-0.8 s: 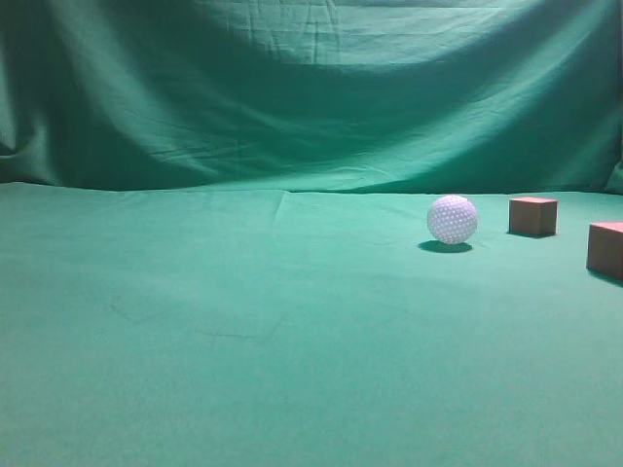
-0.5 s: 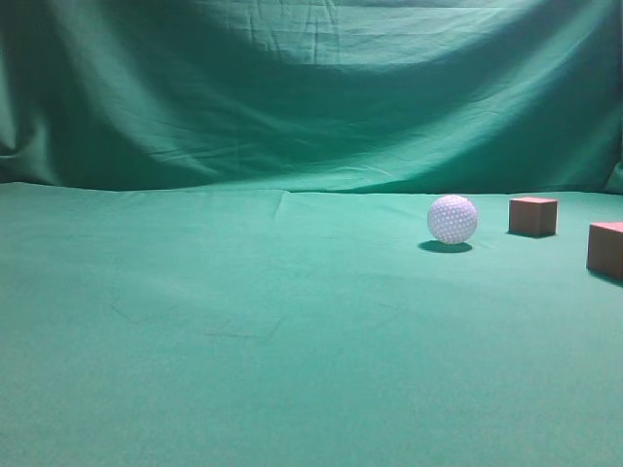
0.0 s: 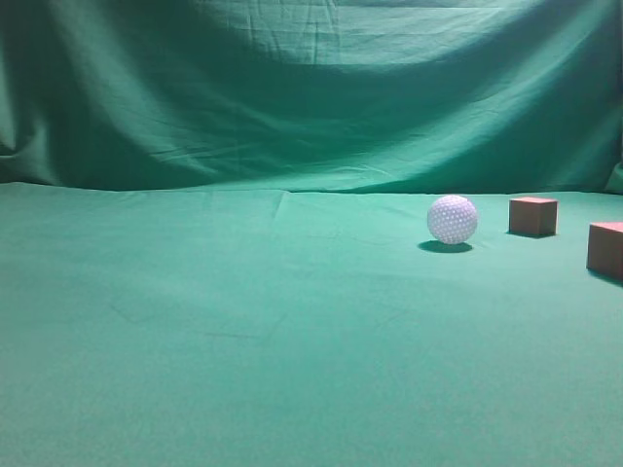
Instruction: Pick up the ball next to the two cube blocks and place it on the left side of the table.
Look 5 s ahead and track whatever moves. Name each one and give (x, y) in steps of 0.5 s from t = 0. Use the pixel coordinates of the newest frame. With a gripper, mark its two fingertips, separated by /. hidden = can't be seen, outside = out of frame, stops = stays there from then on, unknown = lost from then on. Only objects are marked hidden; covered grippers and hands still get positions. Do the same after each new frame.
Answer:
white dimpled ball: (453, 219) (453, 219) (453, 219) (453, 219) (453, 219) (453, 219) (454, 214) (306, 90) (86, 129) (41, 173) (30, 209)
robot's right gripper: outside outside outside outside (468, 114)/(475, 116) (403, 198)/(456, 199) (426, 233)/(451, 230) (301, 100)/(327, 106) (38, 119)/(74, 121) outside/(19, 201) outside/(37, 132)

